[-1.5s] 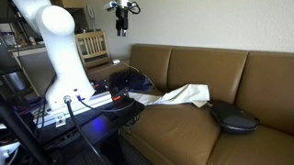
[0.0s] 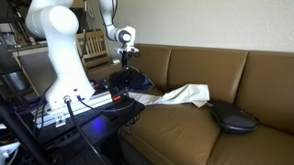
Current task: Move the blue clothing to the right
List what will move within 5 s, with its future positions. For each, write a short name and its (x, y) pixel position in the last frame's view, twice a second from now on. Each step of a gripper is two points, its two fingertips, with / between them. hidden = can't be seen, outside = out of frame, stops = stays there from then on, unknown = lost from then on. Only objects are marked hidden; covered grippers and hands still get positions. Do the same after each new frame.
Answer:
dark navy clothing: (132, 82) (132, 82) (132, 82) (132, 82) (132, 82) (132, 80) (133, 79) (138, 76) (145, 72) (160, 72) (191, 76)
black two-finger gripper: (123, 68)/(126, 69) (122, 76)/(125, 77) (126, 80)/(130, 81) (130, 82)/(133, 84) (131, 83)/(134, 85) (133, 79)/(135, 80) (136, 72)/(138, 72) (141, 64)/(143, 65) (147, 57)/(149, 58) (162, 53)/(163, 54) (193, 55)/(195, 55)

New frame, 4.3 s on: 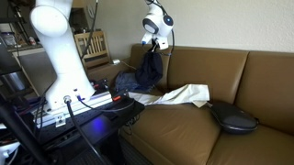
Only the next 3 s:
dark navy clothing: (149, 70) (181, 75) (212, 79) (225, 102) (213, 110) stops
black two-finger gripper: (151, 53)/(153, 53) (182, 54)/(184, 55) (214, 56)/(215, 56) (214, 83)/(216, 83) (195, 95)/(197, 96) (198, 95)/(201, 95) (197, 93)/(208, 94)

